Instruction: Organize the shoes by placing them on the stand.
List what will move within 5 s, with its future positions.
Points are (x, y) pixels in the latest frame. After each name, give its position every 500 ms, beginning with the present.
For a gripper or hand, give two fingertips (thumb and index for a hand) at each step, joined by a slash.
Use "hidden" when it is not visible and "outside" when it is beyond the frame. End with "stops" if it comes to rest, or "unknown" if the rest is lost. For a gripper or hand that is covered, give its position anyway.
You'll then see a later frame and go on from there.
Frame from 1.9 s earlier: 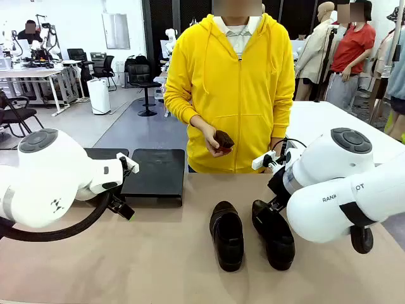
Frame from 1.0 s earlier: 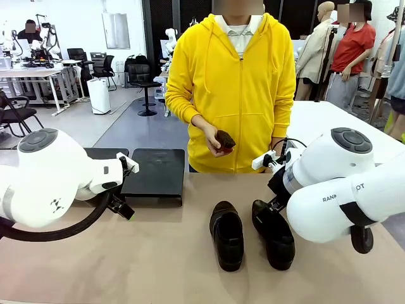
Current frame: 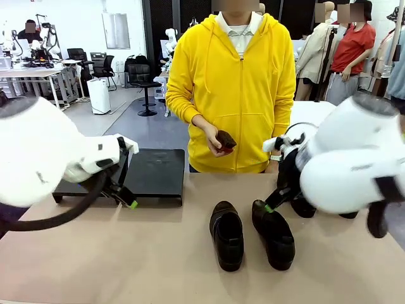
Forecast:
black leather shoe: (227, 236) (227, 236) (227, 236) (227, 236) (227, 236) (227, 236) (228, 227) (229, 184) (221, 142) (219, 137) (220, 136)
brown shoe brush: (225, 141) (225, 141) (223, 141) (218, 143) (211, 145) (204, 148) (203, 148) (202, 147) (198, 146) (197, 143) (200, 131)
hand on the left: (221, 147)/(225, 155) (221, 147)/(225, 155) (218, 146)/(222, 154) (213, 148)/(216, 156) (204, 151)/(208, 158) (197, 154)/(200, 160) (196, 154)/(200, 161) (195, 153)/(198, 160) (192, 151)/(195, 159) (192, 146)/(195, 154) (199, 129)/(200, 138)
hand on the right: (265, 174)/(268, 184) (264, 174)/(268, 184) (254, 161)/(253, 170) (249, 148)/(244, 161) (241, 191)/(248, 210) (234, 229)/(247, 251) (238, 225)/(246, 249) (237, 177)/(247, 205) (229, 133)/(235, 157) (226, 128)/(231, 150) (226, 127)/(232, 149)
robot's left gripper: (132, 206)/(111, 194) (52, 189)/(35, 173) (6, 181)/outside (13, 184)/outside stops
robot's right gripper: (291, 197)/(268, 209) (378, 175)/(349, 182) outside/(401, 175) outside/(393, 179) outside/(393, 179) (399, 168)/(368, 170) (398, 168)/(368, 167) outside (396, 162)/(362, 161) (377, 168)/(345, 167) (336, 172)/(311, 173)

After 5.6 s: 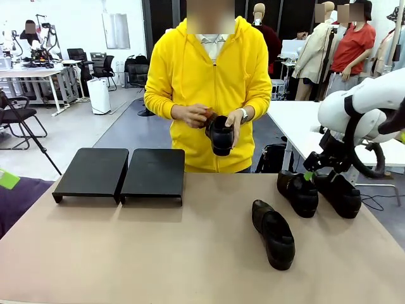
black leather shoe: (220, 134) (223, 136) (225, 135) (224, 135) (220, 132) (219, 132) (219, 133) (221, 155) (222, 200) (224, 231) (225, 238)
black leather shoe: (298, 193) (298, 193) (298, 193) (298, 193) (297, 193) (309, 171) (342, 180) (329, 180) (343, 178) (404, 180) (373, 183)
brown shoe brush: (204, 117) (215, 115) (216, 115) (215, 115) (209, 105) (204, 106) (204, 107) (206, 109) (208, 114) (207, 116) (208, 117)
hand on the left: (208, 108)/(206, 118) (223, 106)/(229, 113) (223, 106)/(230, 112) (222, 106)/(228, 113) (211, 97)/(215, 103) (203, 100)/(208, 107) (203, 101)/(208, 109) (204, 105)/(209, 112) (205, 108)/(208, 117) (204, 111)/(207, 120) (206, 112)/(209, 120)
hand on the right: (227, 125)/(233, 148) (230, 129)/(235, 150) (233, 127)/(237, 149) (231, 127)/(237, 149) (228, 123)/(234, 146) (227, 123)/(232, 146) (227, 124)/(233, 147) (229, 147)/(235, 171) (230, 194)/(238, 222) (233, 230)/(242, 255) (237, 219)/(243, 238)
robot's right gripper: (328, 181)/(306, 179) (321, 188)/(301, 185) (320, 190)/(301, 188) (313, 191)/(304, 190) (309, 190)/(309, 190) (322, 168)/(321, 168) (368, 175)/(367, 175) (357, 177)/(355, 177) (354, 172)/(353, 172) outside outside

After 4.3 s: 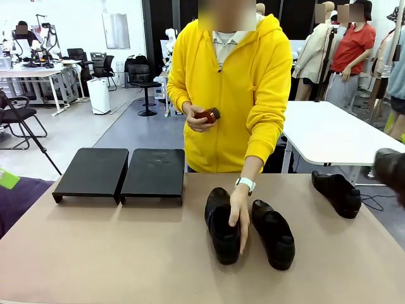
black leather shoe: (223, 225) (225, 238) stops
black leather shoe: (404, 178) (404, 184) (327, 182) (246, 185) (187, 201) (180, 222) (176, 245) (177, 248) (178, 250) stops
hand on the left: (204, 110)/(207, 119) (204, 111)/(207, 120) (208, 112)/(212, 120) (211, 112)/(216, 121) (209, 112)/(213, 120) (206, 109)/(210, 117) (205, 110)/(210, 118) (207, 112)/(211, 120) (209, 114)/(213, 122) (209, 118)/(212, 127) (209, 117)/(213, 126)
hand on the right: (232, 225)/(241, 253) (236, 237)/(244, 257) (238, 193)/(241, 209) (242, 161)/(242, 173) (249, 170)/(254, 181) (247, 170)/(253, 181) outside outside (285, 205)/(294, 221) (286, 229)/(301, 250) (288, 233)/(297, 257)
robot's right gripper: outside outside (384, 175)/(382, 174) (253, 177)/(252, 176) (195, 201)/(194, 200) (195, 210)/(194, 209) (189, 247)/(188, 247) (190, 245)/(180, 242) (215, 224)/(190, 215) (246, 245)/(214, 230) (188, 274)/(153, 272)

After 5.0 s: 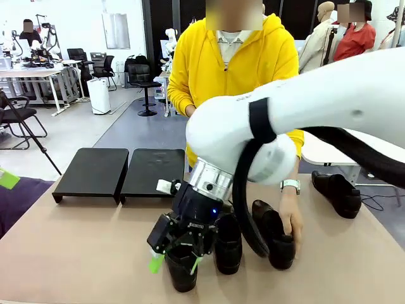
black leather shoe: (274, 234) (273, 198) (251, 159) (235, 135) (230, 133) (229, 132) (229, 130) (232, 135) (243, 139) (243, 142) (244, 144)
brown shoe brush: (213, 122) (213, 121) (211, 116) (209, 113) (206, 112) (207, 111) (207, 111) (215, 110) (229, 114) (233, 117) (235, 120)
hand on the left: (209, 117)/(213, 126) (211, 117)/(215, 125) (208, 112)/(213, 120) (206, 109)/(211, 117) (204, 108)/(209, 115) (204, 108)/(209, 115) (204, 107)/(209, 114) (215, 103)/(220, 110) (237, 107)/(242, 115) (240, 109)/(245, 117) (243, 111)/(247, 118)
hand on the right: (288, 233)/(297, 257) (284, 191)/(297, 212) (260, 152)/(268, 174) (243, 127)/(248, 149) (238, 126)/(242, 147) (238, 124)/(242, 146) (237, 122)/(242, 144) (240, 128)/(244, 150) (251, 133)/(256, 155) (251, 136)/(255, 159) (252, 138)/(257, 161)
robot's left gripper: (13, 183)/outside (13, 183)/outside (13, 183)/outside (13, 183)/outside (13, 183)/outside (13, 183)/outside (15, 184)/outside (161, 229)/(135, 209) (210, 230)/(176, 219) (206, 234)/(171, 229) (218, 232)/(186, 241)
robot's right gripper: (188, 274)/(153, 272) (218, 238)/(187, 227) (249, 249)/(218, 236) (394, 190)/(375, 149) outside outside stops

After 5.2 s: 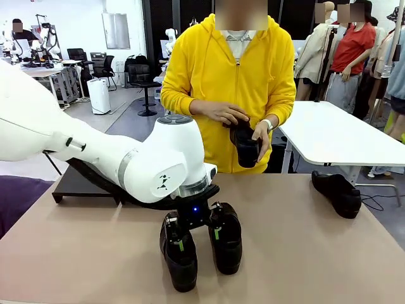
black leather shoe: (178, 251) (178, 251) (178, 251) (178, 251) (180, 247) (158, 218) (148, 215) (130, 177) (124, 158) stops
hand on the right: (254, 139)/(258, 161) (258, 139)/(262, 161) (260, 138)/(264, 161) (261, 136)/(265, 160) (261, 135)/(265, 158) (260, 133)/(263, 156) stops
robot's left gripper: (215, 237)/(184, 246) (213, 240)/(184, 248) (201, 245)/(188, 249) (193, 249)/(192, 249) (192, 244)/(191, 244) (170, 206)/(169, 206) (161, 206)/(160, 206) (149, 180)/(147, 180) (132, 147)/(131, 147) (137, 152)/(136, 152) (132, 154)/(131, 154)

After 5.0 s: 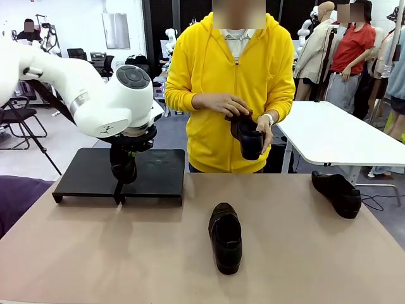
black leather shoe: (247, 137) (248, 137) (247, 137) (248, 138) (249, 139) (249, 139) (250, 139) (251, 139) (253, 139) (254, 136) (256, 134)
black leather shoe: (124, 160) (130, 165) (132, 168) stops
brown shoe brush: (238, 113) (238, 113) (237, 113) (237, 113) (237, 113) (238, 114) (239, 115) (241, 116) (244, 115) (245, 113) (246, 112)
hand on the left: (245, 105)/(249, 113) (244, 105)/(248, 113) (245, 105)/(249, 113) (245, 105)/(248, 114) (245, 105)/(248, 114) (246, 105)/(249, 114) (248, 105)/(250, 114) (251, 105)/(251, 113) (252, 105)/(252, 114) (253, 104)/(254, 111) (255, 103)/(257, 111)
hand on the right: (258, 131)/(261, 154) (259, 131)/(263, 154) (258, 131)/(261, 154) (259, 132)/(262, 155) (259, 132)/(262, 156) (260, 132)/(264, 156) (261, 132)/(265, 155) (262, 132)/(266, 155) (265, 132)/(268, 156) (265, 129)/(268, 153) (267, 126)/(270, 150)
robot's left gripper: (132, 154)/(131, 154) (137, 160)/(137, 160) (141, 160)/(135, 160) (149, 154)/(131, 153) (149, 150)/(122, 149) (100, 184)/(70, 184) (31, 201)/outside (54, 215)/(18, 221) stops
robot's right gripper: outside outside outside outside outside outside outside outside outside (390, 189)/(362, 160) (380, 182)/(354, 161)

